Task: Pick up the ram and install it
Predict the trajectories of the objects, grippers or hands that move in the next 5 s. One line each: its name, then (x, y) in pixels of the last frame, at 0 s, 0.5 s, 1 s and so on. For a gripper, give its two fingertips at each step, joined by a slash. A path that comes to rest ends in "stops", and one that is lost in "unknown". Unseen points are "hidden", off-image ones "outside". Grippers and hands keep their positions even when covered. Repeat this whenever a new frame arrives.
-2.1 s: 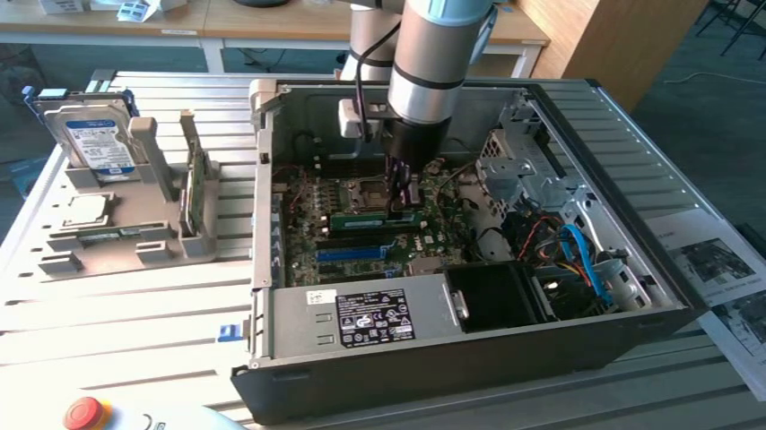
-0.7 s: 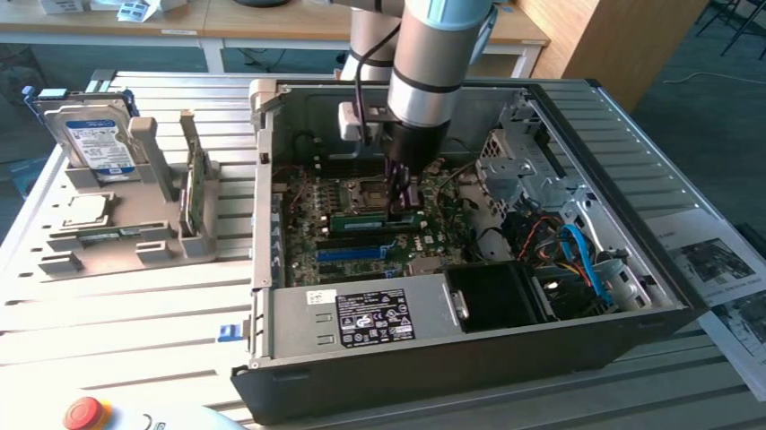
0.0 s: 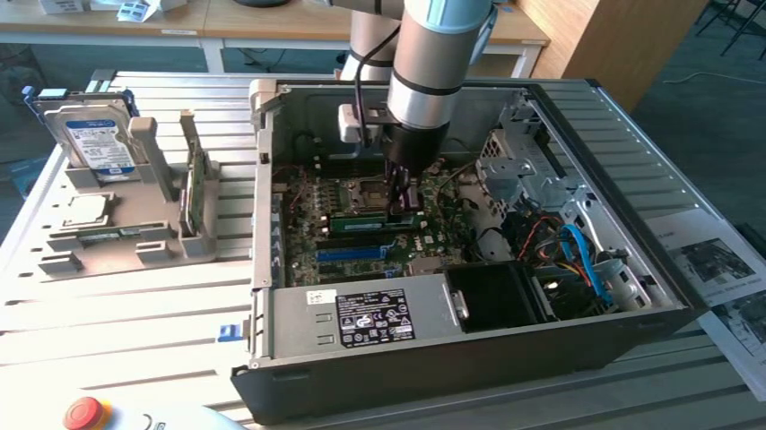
gripper: (391, 219)/(391, 220) (391, 219)/(391, 220) (391, 219)/(391, 220) (390, 215)/(392, 224) (390, 214)/(393, 225) (390, 214)/(393, 225) (390, 213)/(393, 223) (391, 210)/(393, 220) (392, 205)/(395, 215) (393, 198)/(396, 209) (395, 191)/(397, 202)

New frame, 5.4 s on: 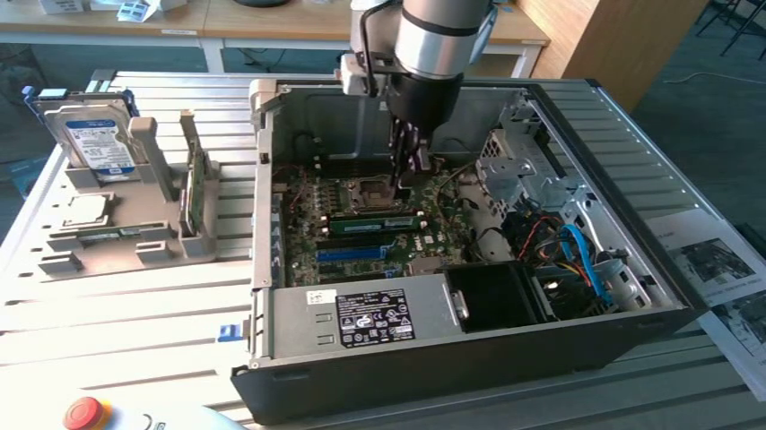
gripper: (396, 186)/(399, 197) (397, 179)/(400, 190) (399, 172)/(402, 182) (401, 165)/(404, 175) (402, 159)/(405, 170) (402, 158)/(405, 169) stops

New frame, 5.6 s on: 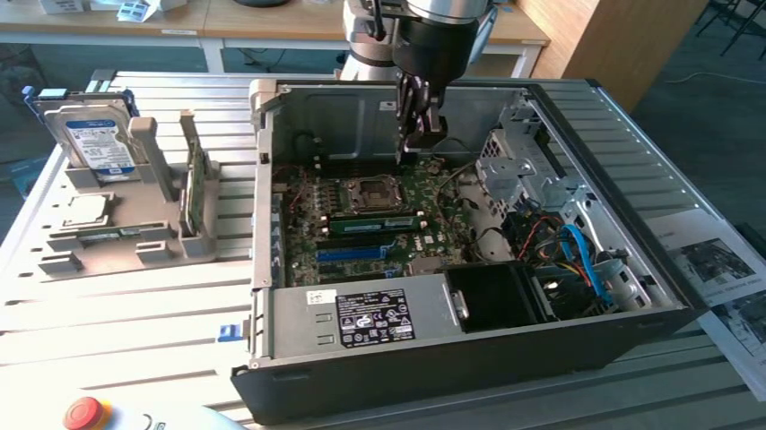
gripper: (404, 163)/(404, 163) (405, 162)/(405, 162) (405, 161)/(405, 162) (405, 161)/(405, 161) (406, 161)/(406, 161) (406, 161)/(406, 161) (408, 161)/(408, 161) (415, 161)/(415, 161) (420, 161)/(420, 161) (425, 160)/(425, 160) (428, 160)/(428, 160)

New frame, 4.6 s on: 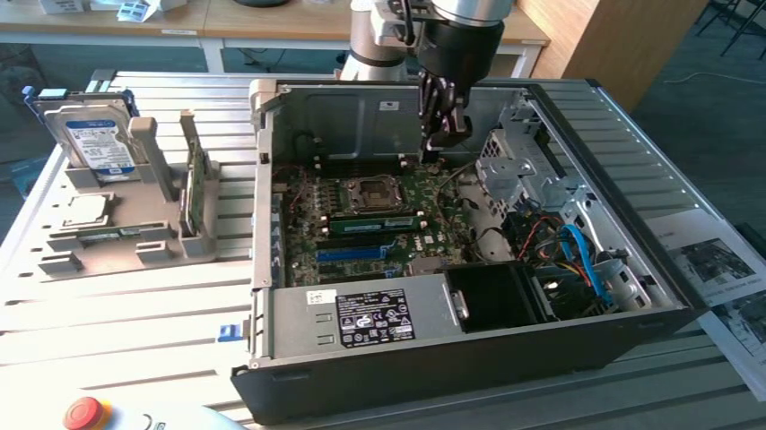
gripper: (426, 160)/(426, 160) (428, 160)/(428, 160) (428, 161)/(428, 161) (428, 163)/(428, 163) (427, 166)/(427, 166) (426, 169)/(426, 169) (425, 172)/(425, 173) (424, 176)/(424, 176) (424, 178)/(424, 179) stops

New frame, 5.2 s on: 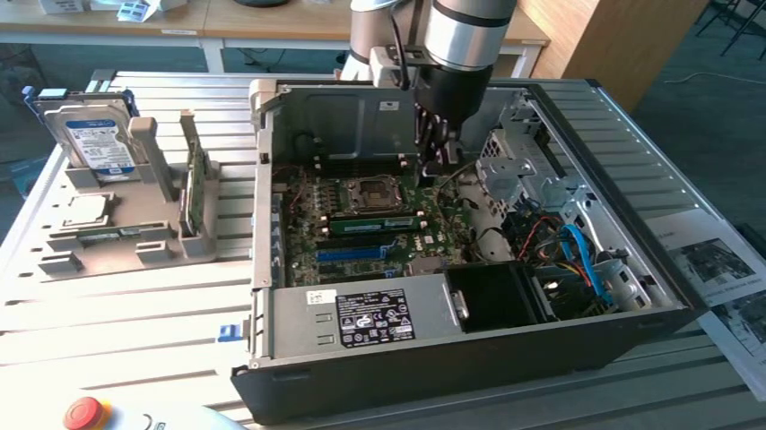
gripper: (422, 184)/(422, 185) (421, 187)/(421, 187) (420, 191)/(420, 191) (419, 195)/(419, 195) (418, 199)/(418, 199) (417, 202)/(417, 202) (416, 206)/(416, 206) stops

